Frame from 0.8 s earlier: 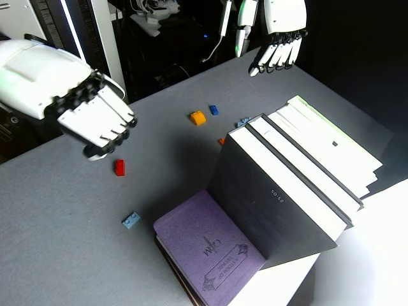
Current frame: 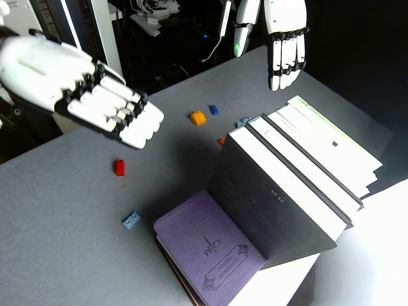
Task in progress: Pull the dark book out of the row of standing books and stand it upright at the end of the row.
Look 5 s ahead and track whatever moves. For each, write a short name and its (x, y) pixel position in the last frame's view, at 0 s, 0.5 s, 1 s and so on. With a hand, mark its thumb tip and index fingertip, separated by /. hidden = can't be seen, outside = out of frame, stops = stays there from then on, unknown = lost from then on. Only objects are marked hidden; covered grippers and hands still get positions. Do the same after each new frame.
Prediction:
dark hardcover book: (278, 189) (278, 189) (278, 189) (279, 190) (280, 192) (281, 193) (282, 194) (282, 194) (280, 191) (270, 177) (259, 160)
left robot hand: (124, 88)/(159, 117) (159, 81)/(201, 107) (193, 74)/(242, 98) (215, 72)/(260, 99) (228, 72)/(264, 109) (242, 73)/(267, 119) (245, 72)/(268, 120) (245, 62)/(271, 111) (240, 77)/(268, 125) (222, 73)/(249, 117) (201, 62)/(226, 101)

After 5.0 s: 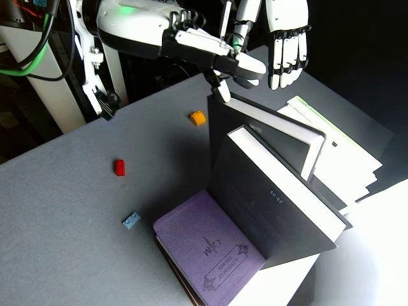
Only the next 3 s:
dark hardcover book: (259, 160) (248, 155) (237, 150) (224, 149) (213, 157) stops
left robot hand: (201, 62)/(226, 101) (184, 73)/(203, 107) (167, 83)/(179, 113) (149, 93)/(157, 120) (134, 91)/(148, 123) (119, 90)/(126, 137) (101, 107)/(90, 164)

